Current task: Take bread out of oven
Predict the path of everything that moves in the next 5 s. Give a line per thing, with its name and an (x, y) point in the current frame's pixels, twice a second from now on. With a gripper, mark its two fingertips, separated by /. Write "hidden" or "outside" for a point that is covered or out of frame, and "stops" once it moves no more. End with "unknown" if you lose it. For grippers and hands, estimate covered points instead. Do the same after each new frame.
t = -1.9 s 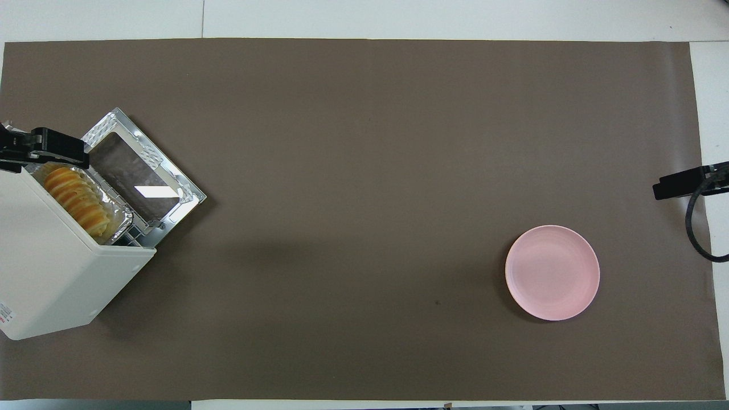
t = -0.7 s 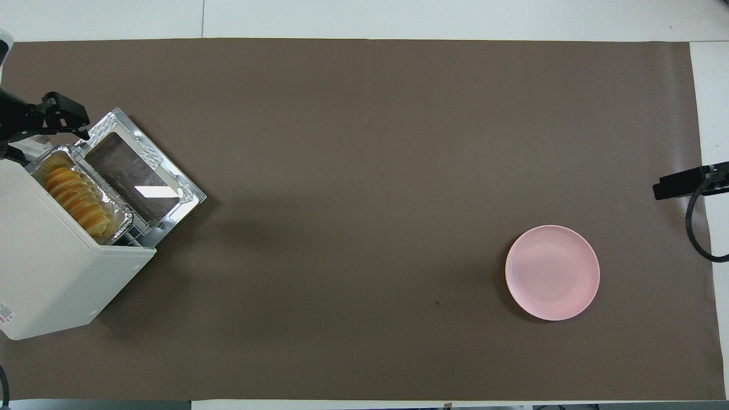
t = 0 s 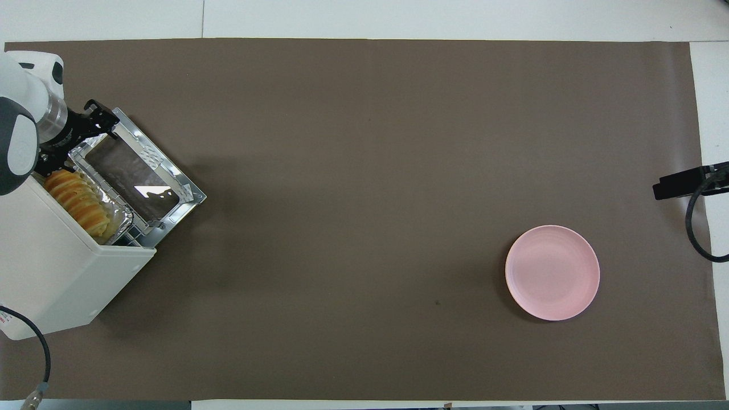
foil tray: (74, 204) (74, 204) (83, 199) (135, 171) (260, 163) (320, 182) (338, 183) stops
golden ridged bread loaf: (76, 202) (76, 202) (85, 198) (136, 166) (246, 151) hidden (341, 179) stops
robot's left gripper: (107, 134)/(68, 164) (113, 152)/(78, 183) (114, 166)/(96, 183) (125, 148)/(124, 149) (301, 150)/(300, 150) (356, 176)/(355, 176) (359, 153)/(334, 155) (214, 98)/(165, 119) (124, 171)/(62, 186) (110, 206)/(45, 221) (86, 205)/(21, 218)
robot's right gripper: (722, 183)/(659, 191) (722, 183)/(659, 191) (722, 183)/(659, 191) (722, 183)/(659, 191) (722, 183)/(659, 191) (722, 183)/(659, 191) (720, 195)/(658, 203) (693, 194)/(632, 204) (574, 191)/(516, 196) (447, 191)/(399, 188) (396, 174)/(354, 169)

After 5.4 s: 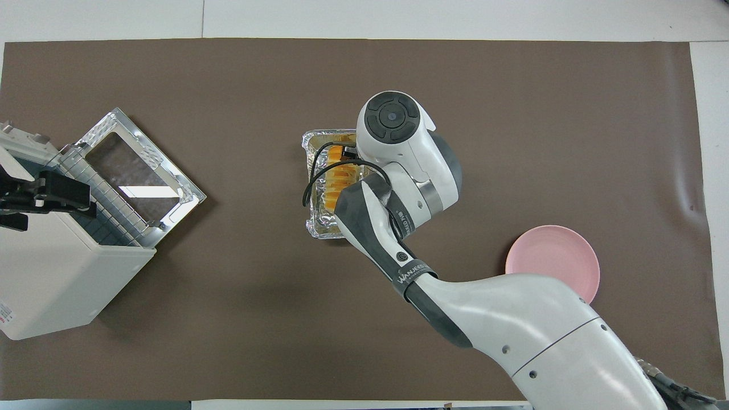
foil tray: (339, 183) (339, 183) (341, 180) (365, 163) (403, 144) (479, 123) (508, 124) (523, 124) (529, 122) (522, 119) (517, 121)
golden ridged bread loaf: (341, 179) (341, 179) (344, 175) (367, 160) (403, 141) (477, 120) (504, 122) (517, 123) (522, 120) (515, 118) (511, 121)
robot's right gripper: (399, 166)/(358, 160) (384, 169)/(356, 166) (371, 166)/(370, 166) (383, 161)/(382, 161) (437, 126)/(436, 126) (508, 106)/(507, 106) (533, 108)/(532, 108) (549, 108)/(548, 108) (552, 105)/(551, 105) (543, 105)/(542, 105) (551, 107)/(531, 107)

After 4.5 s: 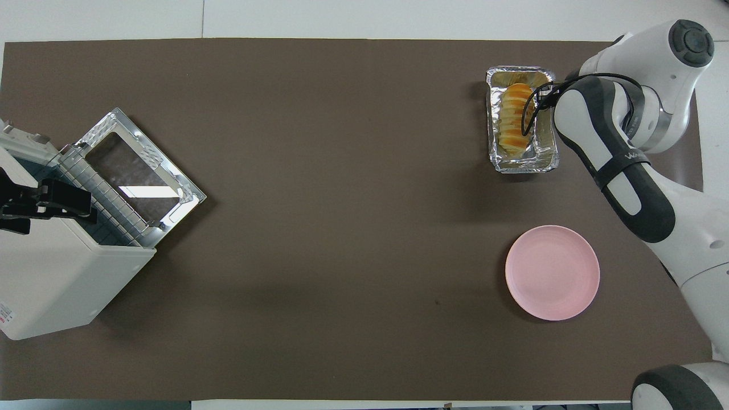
golden ridged bread loaf: (515, 118) (511, 121) (511, 121) (511, 121) (511, 121) (510, 119) (513, 116) (529, 120) (568, 160) (588, 222) (570, 253)
robot's right gripper: (543, 105)/(542, 105) (553, 107)/(531, 107) (553, 106)/(514, 107) (534, 109)/(495, 111) (530, 115)/(492, 118) (520, 115)/(503, 115) (520, 112)/(515, 112) (528, 114)/(524, 114) (571, 150)/(566, 150) (594, 217)/(589, 218) (568, 256)/(564, 256)

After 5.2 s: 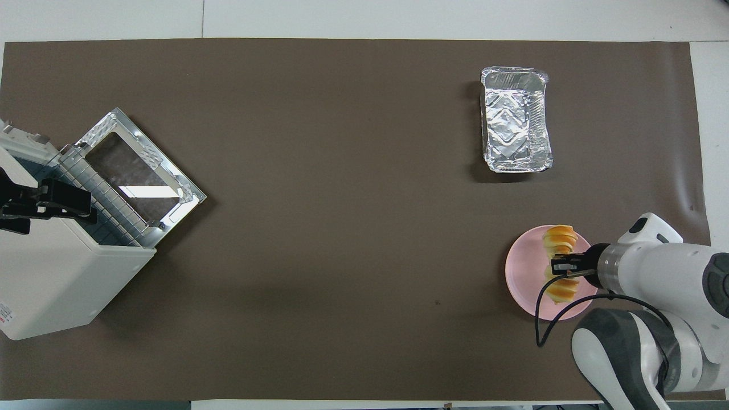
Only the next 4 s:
golden ridged bread loaf: (560, 263) (548, 264) (543, 263) stops
robot's right gripper: (564, 258)/(559, 259) (549, 258)/(545, 259) (549, 258)/(539, 260) (570, 253)/(530, 259) (603, 230)/(556, 237) (667, 208)/(614, 218) (716, 197)/(656, 207) outside/(668, 196) (728, 186)/(666, 196)

